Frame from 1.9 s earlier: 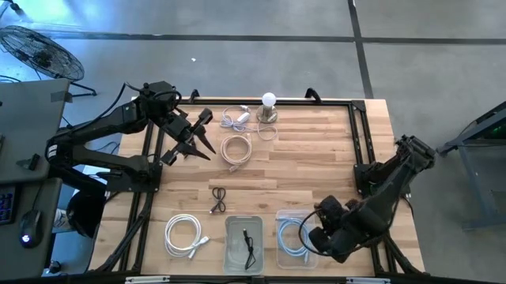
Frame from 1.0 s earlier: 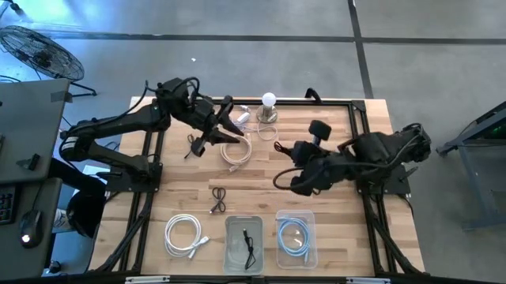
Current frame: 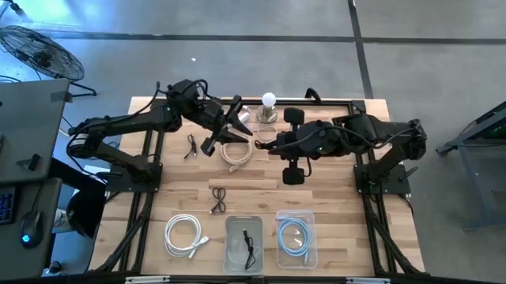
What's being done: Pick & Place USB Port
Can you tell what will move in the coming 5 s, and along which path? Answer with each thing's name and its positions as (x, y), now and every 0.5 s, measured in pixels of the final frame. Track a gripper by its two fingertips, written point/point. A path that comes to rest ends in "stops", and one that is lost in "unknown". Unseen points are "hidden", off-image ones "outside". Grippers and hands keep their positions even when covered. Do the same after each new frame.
black bundled USB cable: (261, 145) (261, 147) (260, 151) (262, 148) (262, 143) (259, 138) (256, 131) (252, 129) (251, 129) (241, 142) (229, 158)
robot's left gripper: (252, 135)/(249, 142) (254, 129)/(251, 135) (254, 127)/(251, 133) (260, 108)/(256, 128) (261, 119)/(254, 139) (263, 122)/(256, 142) (263, 117)/(259, 138) (263, 120)/(260, 136) (261, 129)/(261, 130) (240, 127)/(240, 127) (225, 153)/(225, 153)
robot's right gripper: (267, 147)/(267, 147) (267, 149)/(267, 149) (267, 153)/(267, 153) (268, 151)/(268, 151) (268, 144)/(268, 144) (266, 138)/(266, 138) (263, 132)/(263, 132) (257, 135)/(257, 135) (257, 135)/(257, 135) (269, 134)/(269, 126) (271, 143)/(272, 134)

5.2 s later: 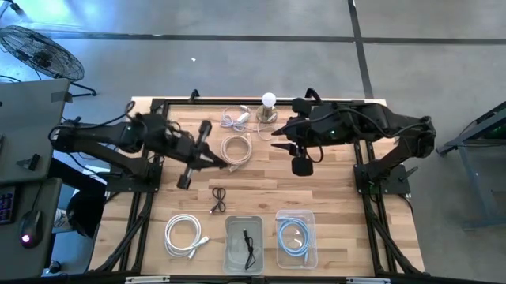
black bundled USB cable: (224, 164) hidden hidden hidden hidden (245, 253) stops
robot's left gripper: (228, 167)/(228, 167) (230, 207)/(230, 207) (231, 228)/(231, 228) (256, 242)/(256, 242) (251, 238)/(251, 238) (248, 238)/(249, 241) (250, 233)/(251, 238) (257, 218)/(258, 223) (262, 218)/(263, 223) (265, 208)/(265, 213) (233, 153)/(234, 158)
robot's right gripper: (272, 145)/(273, 136) (274, 148)/(274, 140) (272, 166)/(271, 157) (279, 174)/(277, 166) (284, 183)/(280, 174) (286, 185)/(282, 176) (286, 186)/(282, 177) stops

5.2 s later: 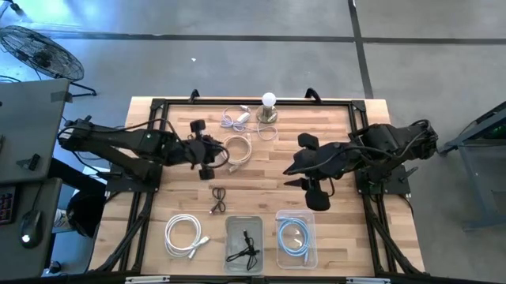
beige coiled cable: (236, 151) (236, 151) (236, 151) (236, 151) (236, 151) (236, 151) (236, 151) (236, 149) (236, 146) (237, 136) (238, 127)
robot's left gripper: (223, 144)/(224, 149) (214, 147)/(214, 152) (209, 144)/(208, 153) (209, 138)/(208, 146) (218, 148)/(217, 157) (224, 154)/(220, 161) (233, 157)/(228, 164) (233, 160)/(227, 166) (224, 157)/(224, 158) (219, 146)/(219, 147) (229, 145)/(229, 146)
robot's right gripper: (286, 184)/(285, 175) (276, 178)/(276, 169) (275, 169)/(276, 161) (275, 166)/(276, 157) (277, 164)/(277, 155) (278, 163)/(278, 154) (278, 163)/(278, 155) (278, 164)/(278, 156) (278, 164)/(278, 155) (296, 152)/(296, 143) (302, 148)/(301, 138)

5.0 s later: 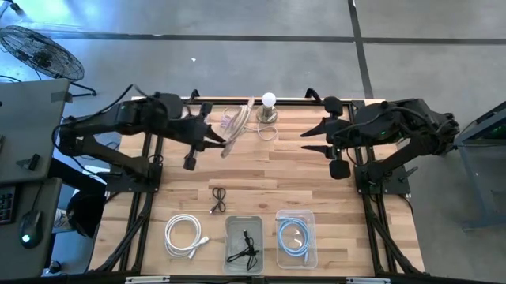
beige coiled cable: (238, 127) (251, 139) (255, 139) (264, 148) (266, 150) (273, 154) (281, 166) (287, 207) (289, 223) (290, 234) (291, 236)
robot's left gripper: (229, 145)/(229, 146) (236, 162)/(236, 163) (243, 161)/(243, 162) (251, 172)/(251, 173) (253, 173)/(253, 174) (247, 154)/(246, 158) (229, 134)/(228, 146) (220, 128)/(219, 140) (219, 134)/(217, 146) (216, 146)/(212, 158) (215, 148)/(211, 159)
robot's right gripper: (302, 148)/(301, 138) (288, 131)/(290, 121) (281, 141)/(282, 122) (265, 141)/(266, 121) (267, 131)/(267, 129) (278, 130)/(278, 128) (285, 148)/(285, 147) (293, 195)/(293, 194) (300, 208)/(301, 206) (299, 225)/(299, 224) (298, 230)/(298, 229)

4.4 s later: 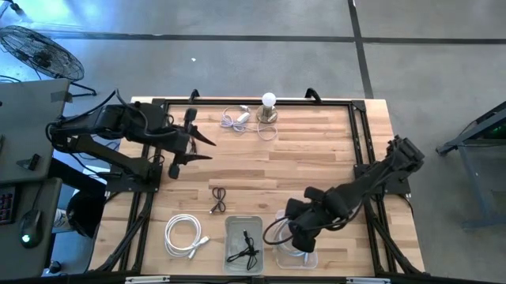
robot's left gripper: (216, 146)/(212, 158) (215, 148)/(211, 159) (215, 148)/(211, 159) (214, 149)/(210, 160) (211, 152)/(207, 163) (211, 152)/(207, 163) (188, 143)/(186, 153) (182, 134)/(184, 144) (189, 131)/(192, 137) (187, 137)/(193, 140) (181, 141)/(187, 144)
robot's right gripper: (298, 223)/(299, 222) (297, 230)/(297, 229) (302, 231)/(302, 230) (298, 233)/(299, 231) (296, 236)/(298, 230) (301, 229)/(304, 220) (296, 209)/(299, 199) (292, 195)/(292, 185) (293, 184)/(292, 172) (301, 181)/(298, 169) (306, 175)/(304, 163)

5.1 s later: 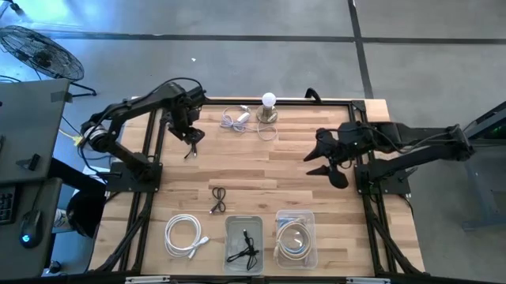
short black USB cable: (191, 146) (191, 146) hidden hidden hidden (227, 107) (239, 110) (256, 129) (264, 138) (269, 145) (273, 144)
robot's left gripper: (182, 141)/(188, 144) (187, 147)/(193, 150) (191, 144)/(197, 147) (191, 147)/(196, 150) (195, 151)/(195, 151) (212, 129)/(212, 130) (237, 121)/(237, 121) (252, 141)/(252, 141) (261, 151)/(261, 151) (266, 153)/(266, 153) (266, 153)/(266, 153)
robot's right gripper: (306, 174)/(303, 162) (305, 168)/(303, 156) (305, 168)/(302, 156) (305, 169)/(303, 157) (305, 168)/(303, 157) (301, 166)/(298, 154) (290, 155)/(287, 142) (277, 154)/(274, 141) (272, 150)/(270, 138) (271, 147)/(270, 134) (269, 146)/(269, 145)

